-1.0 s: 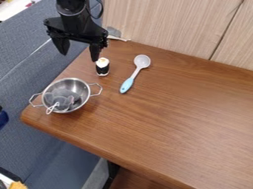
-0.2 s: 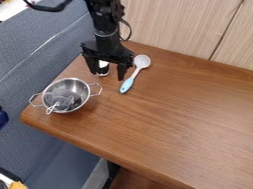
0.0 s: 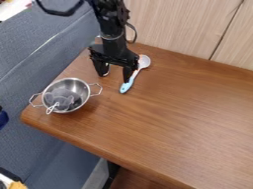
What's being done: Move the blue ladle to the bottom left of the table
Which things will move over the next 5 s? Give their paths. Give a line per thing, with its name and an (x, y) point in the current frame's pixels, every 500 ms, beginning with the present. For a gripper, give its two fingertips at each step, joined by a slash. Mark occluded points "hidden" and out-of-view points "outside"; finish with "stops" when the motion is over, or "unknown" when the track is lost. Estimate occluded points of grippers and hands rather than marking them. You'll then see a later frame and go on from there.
ladle with blue handle: (136, 73) (136, 73) (136, 73) (138, 75) (138, 68) (143, 61) (149, 82) (139, 102) (124, 118) (123, 121) (122, 123)
black robot gripper: (101, 76)/(126, 83) (110, 83)/(133, 89) (120, 88)/(137, 94) (124, 89)/(136, 93) (124, 82)/(136, 86) (134, 82)/(148, 82) (150, 106)/(167, 104) (142, 126)/(158, 122) (127, 141)/(141, 137) (124, 137)/(145, 134) (121, 134)/(149, 131)

